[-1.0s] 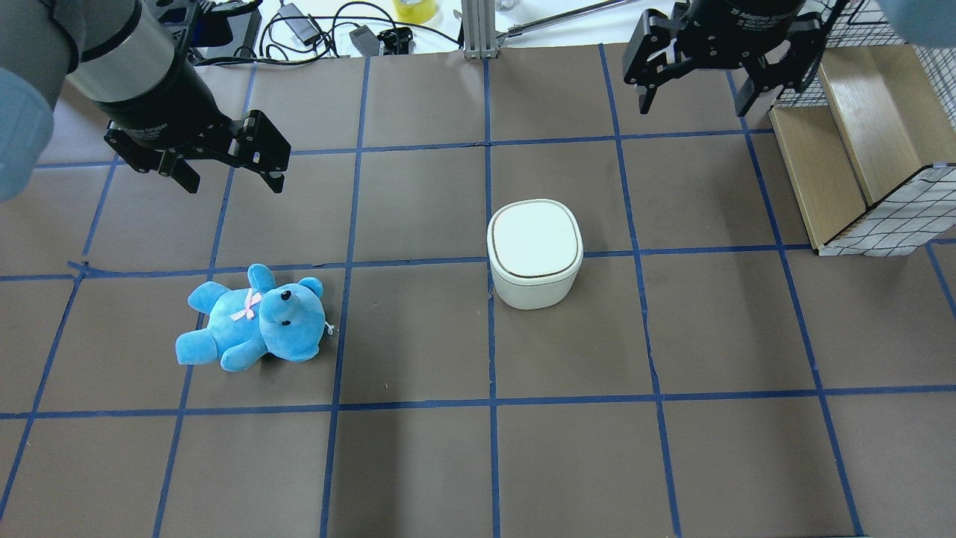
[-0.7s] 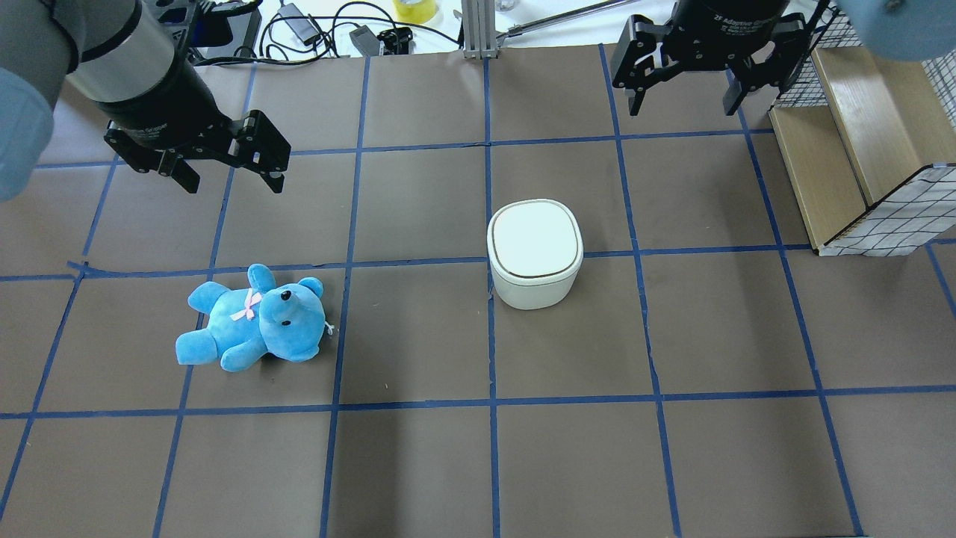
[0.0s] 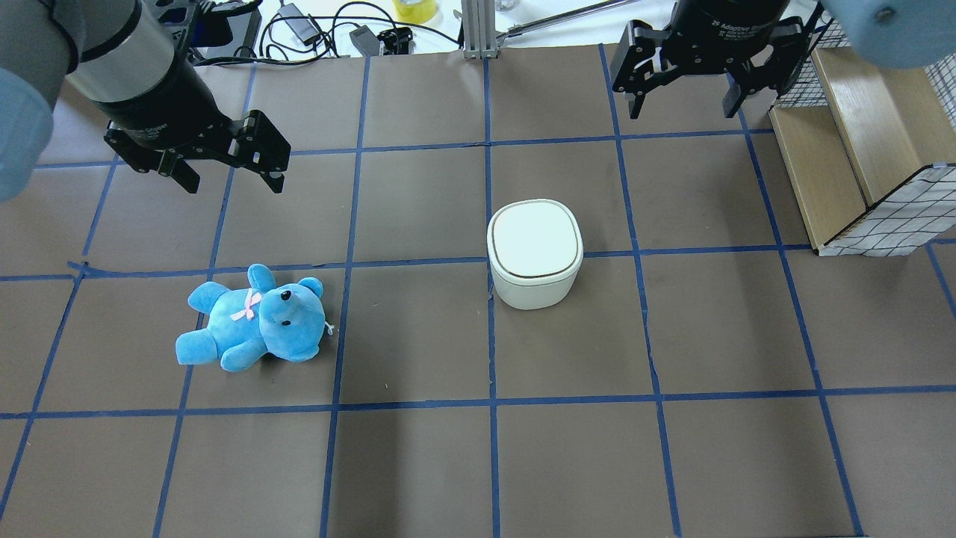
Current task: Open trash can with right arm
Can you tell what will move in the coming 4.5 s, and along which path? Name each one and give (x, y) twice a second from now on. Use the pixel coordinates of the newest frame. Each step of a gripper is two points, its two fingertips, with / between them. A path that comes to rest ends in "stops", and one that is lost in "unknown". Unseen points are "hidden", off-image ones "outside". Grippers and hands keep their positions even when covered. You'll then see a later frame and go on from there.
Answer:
robot's right gripper: (641, 107)/(728, 108) (641, 108)/(728, 108) (640, 109)/(724, 110) (603, 157)/(621, 159) (564, 217)/(565, 217) (564, 241)/(564, 241) (551, 201)/(576, 205) (599, 100)/(672, 110) (646, 77)/(729, 84) (648, 78)/(733, 81)

